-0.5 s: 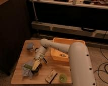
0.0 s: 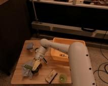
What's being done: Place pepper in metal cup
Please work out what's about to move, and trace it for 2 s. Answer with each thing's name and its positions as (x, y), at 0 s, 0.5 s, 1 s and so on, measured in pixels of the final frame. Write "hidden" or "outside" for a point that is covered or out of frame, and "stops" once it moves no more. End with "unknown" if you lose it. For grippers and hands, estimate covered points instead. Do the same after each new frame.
green pepper: (29, 67) (30, 69) (32, 70) (36, 72) (36, 72)

